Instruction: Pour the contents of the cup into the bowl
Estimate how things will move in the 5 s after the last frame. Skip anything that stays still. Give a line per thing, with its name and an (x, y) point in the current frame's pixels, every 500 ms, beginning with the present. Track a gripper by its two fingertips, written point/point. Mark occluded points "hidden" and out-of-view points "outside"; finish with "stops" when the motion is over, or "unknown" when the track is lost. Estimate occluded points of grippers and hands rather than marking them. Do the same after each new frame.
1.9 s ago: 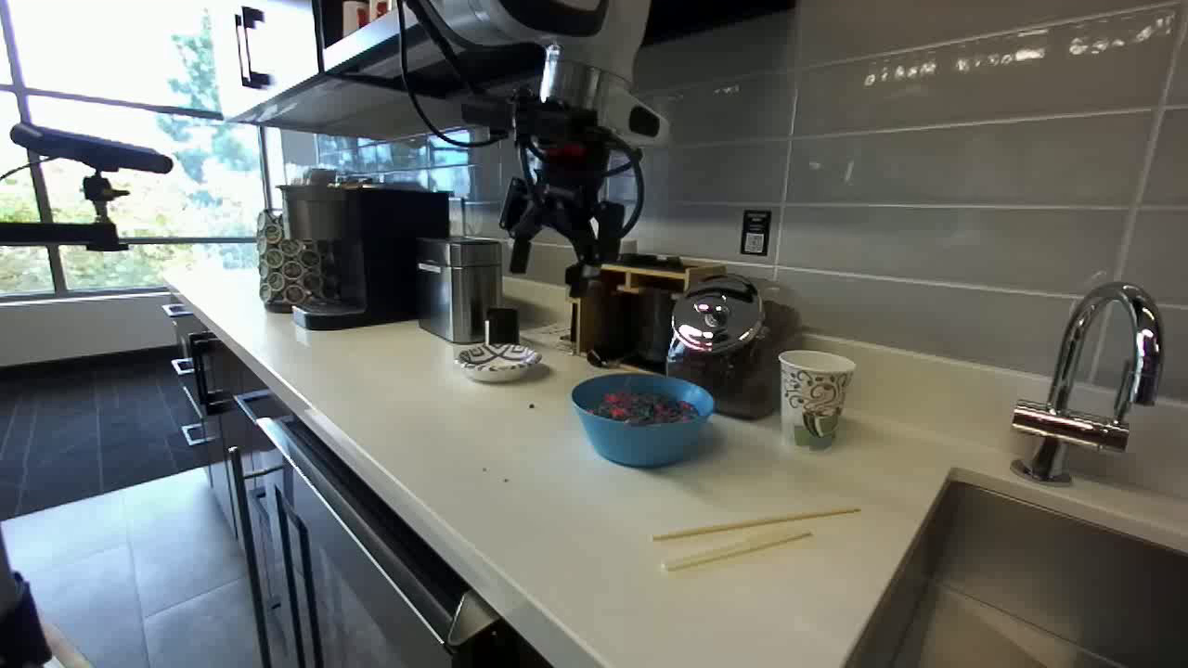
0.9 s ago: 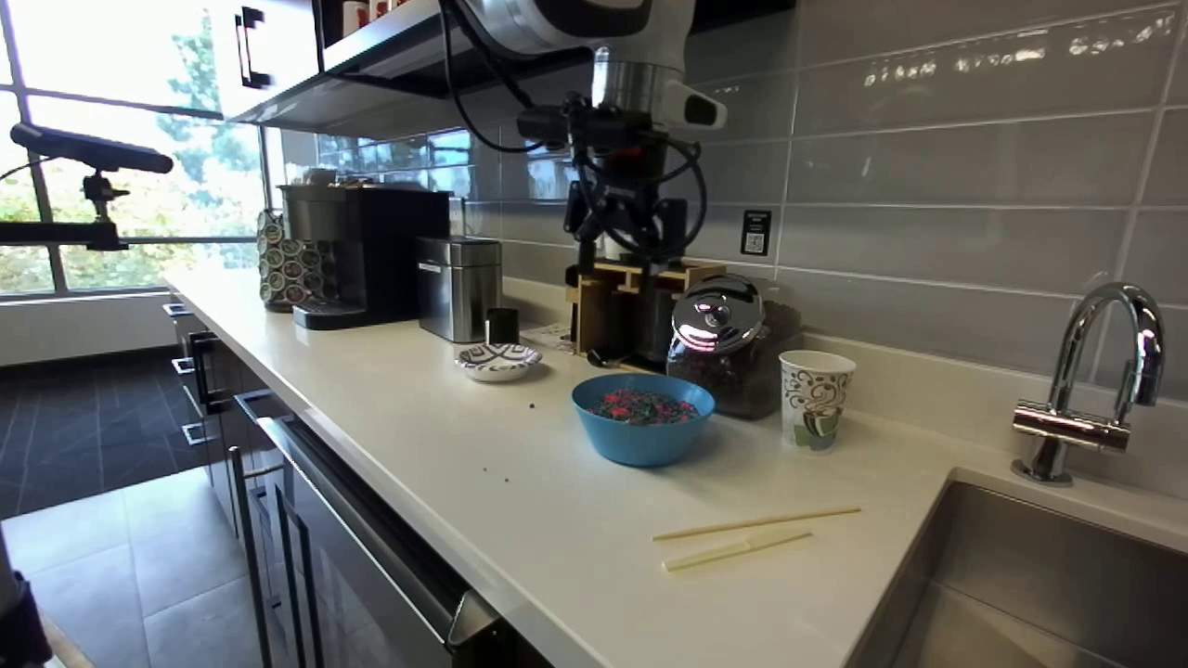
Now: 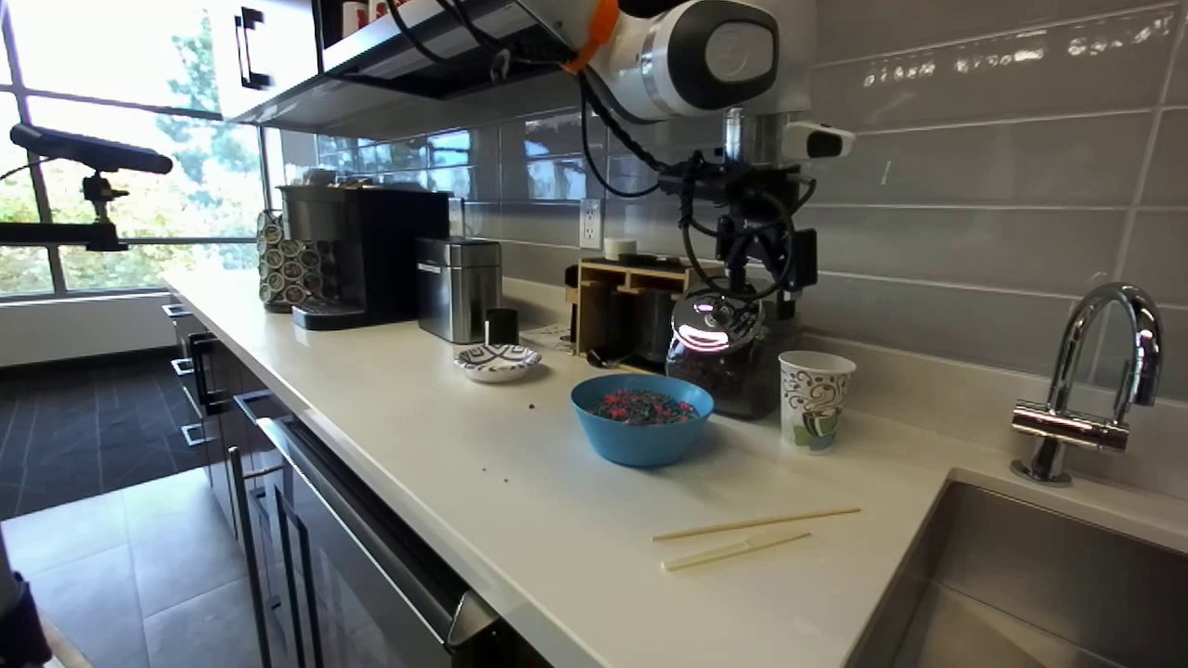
patterned paper cup: (815, 397) (815, 397) (815, 397) (815, 397) (815, 397) (825, 391) (834, 348) (793, 303) (761, 291) (728, 284) (669, 275)
gripper: (785, 317)/(739, 297) (794, 317)/(768, 299) (814, 329)/(800, 310) (815, 354)/(809, 335) (817, 373)/(815, 364) (826, 361)/(826, 361) (840, 312)/(840, 312) (788, 259)/(788, 259) (749, 249)/(749, 249) (711, 239)/(711, 239) (663, 239)/(663, 239)

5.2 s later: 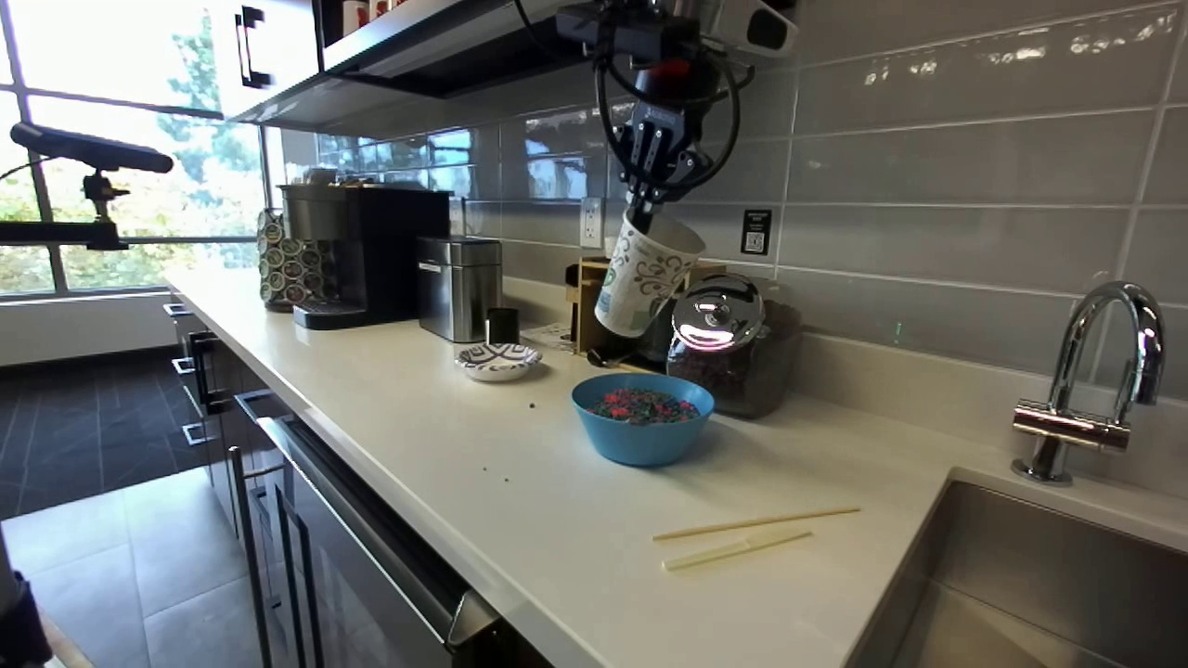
patterned paper cup: (644, 271) (596, 260) (568, 271) (557, 283) (562, 286) (572, 286) (582, 282) (593, 272) (601, 263) (615, 265) (613, 271)
gripper: (636, 234)/(636, 234) (592, 223)/(592, 223) (571, 237)/(571, 237) (566, 252)/(566, 252) (569, 255)/(569, 255) (580, 263)/(580, 263) (592, 252)/(592, 252) (610, 248)/(610, 248) (616, 239)/(616, 239) (636, 243)/(636, 243) (632, 250)/(632, 250)

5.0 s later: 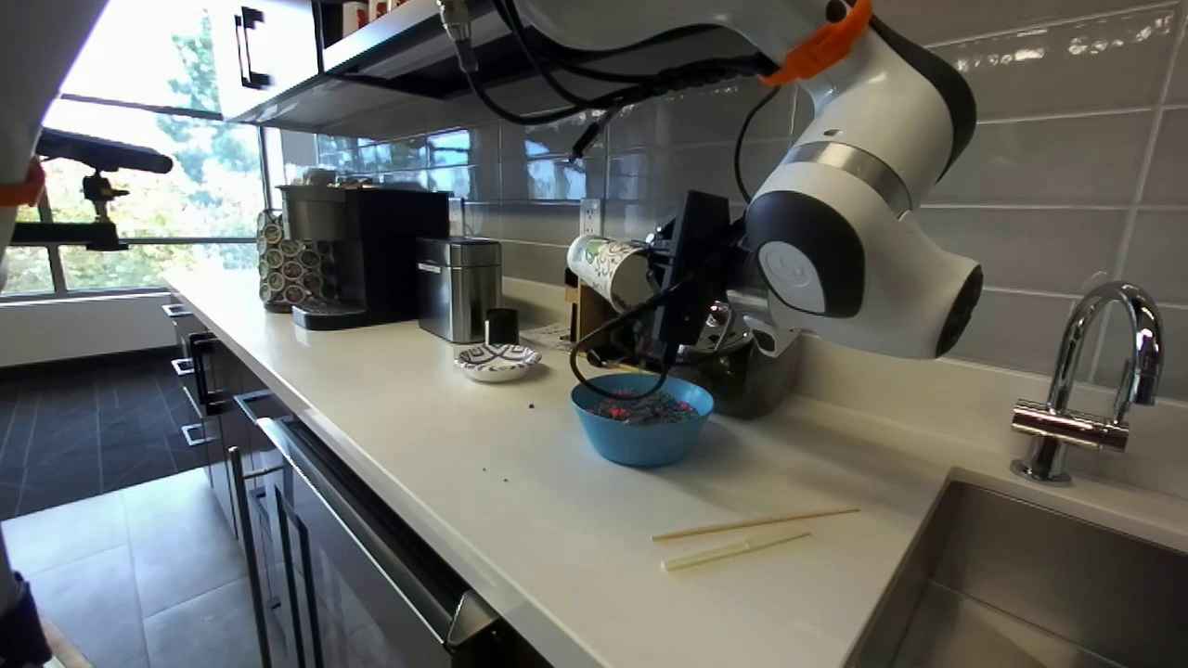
patterned paper cup: (613, 271) (613, 273) (616, 275) (616, 271) (611, 261) (599, 228) (590, 228) (587, 254) (581, 273) (563, 273) (546, 268)
gripper: (632, 250)/(632, 250) (632, 252)/(632, 252) (636, 255)/(636, 255) (638, 252)/(638, 252) (636, 248)/(636, 248) (618, 203)/(618, 203) (597, 186)/(597, 186) (584, 222)/(584, 222) (557, 244)/(557, 244) (554, 243)/(554, 243) (527, 233)/(527, 233)

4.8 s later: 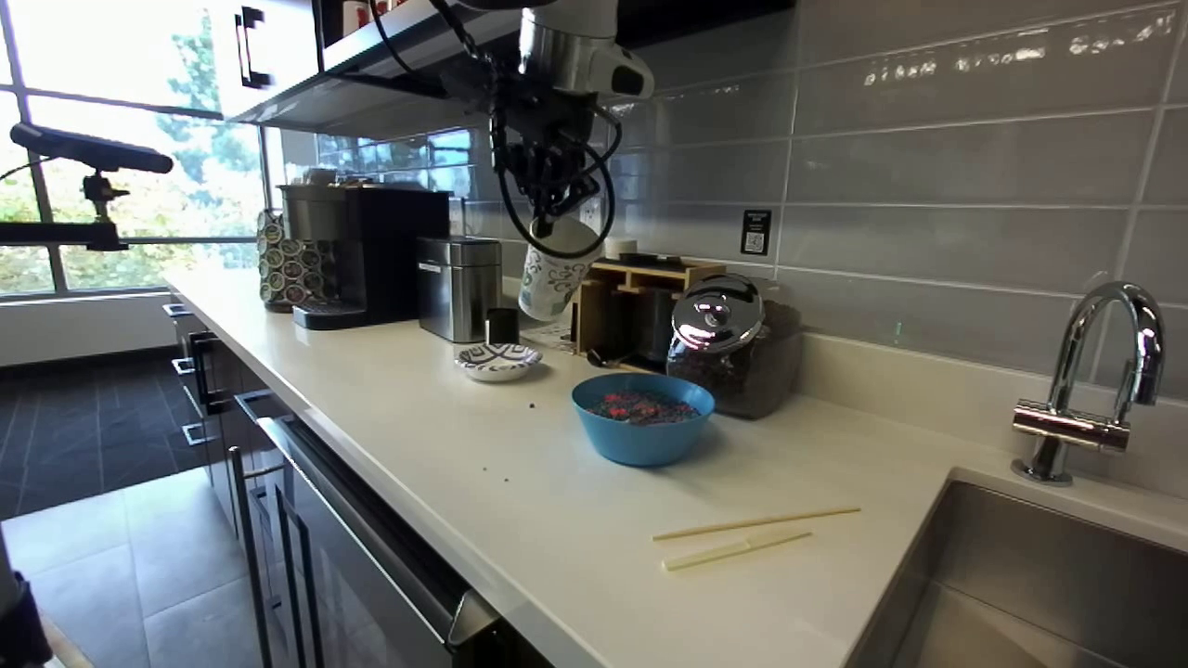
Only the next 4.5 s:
patterned paper cup: (555, 267) (535, 271) (546, 297) (565, 314) (534, 340) (538, 343) (549, 343) (560, 345) (572, 349) (583, 353)
small black-and-white patterned dish: (498, 362) (498, 362) (498, 362) (498, 362) (471, 354) stops
gripper: (541, 235)/(541, 235) (516, 243)/(516, 243) (521, 272)/(521, 272) (544, 298)/(544, 298) (509, 328)/(509, 328) (504, 327)/(504, 327) (515, 323)/(492, 329) (618, 260)/(566, 276) (614, 242)/(560, 254) (614, 243)/(560, 254)

